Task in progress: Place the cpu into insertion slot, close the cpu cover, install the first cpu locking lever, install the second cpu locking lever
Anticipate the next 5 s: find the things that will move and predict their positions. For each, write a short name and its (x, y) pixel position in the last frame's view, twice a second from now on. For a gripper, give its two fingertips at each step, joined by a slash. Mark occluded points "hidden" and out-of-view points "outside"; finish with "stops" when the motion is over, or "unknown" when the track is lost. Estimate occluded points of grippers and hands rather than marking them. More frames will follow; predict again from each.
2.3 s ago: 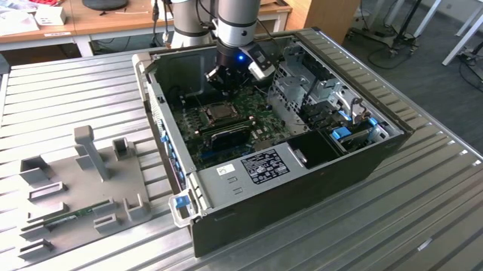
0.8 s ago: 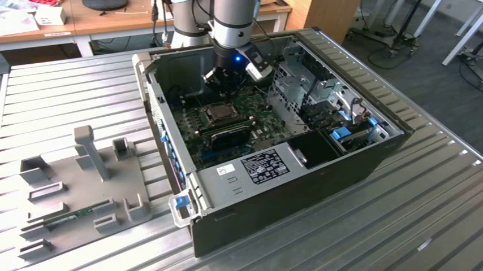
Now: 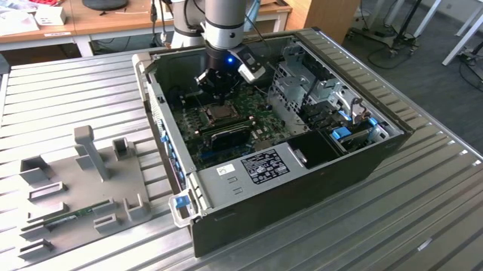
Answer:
gripper: (221, 103)/(221, 103) (221, 105)/(221, 105) (221, 105)/(220, 105) (216, 107)/(216, 107) (215, 108)/(215, 108) (215, 108)/(215, 108) stops

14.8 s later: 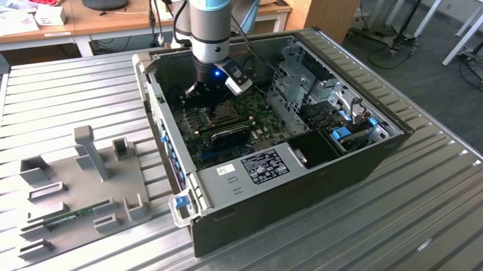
gripper: (213, 115)/(213, 115) (213, 115)/(213, 115) (213, 115)/(213, 115) (213, 115)/(213, 115) (213, 114)/(213, 114) (213, 113)/(213, 113) (213, 111)/(213, 111) (213, 108)/(213, 108) (213, 106)/(213, 106) stops

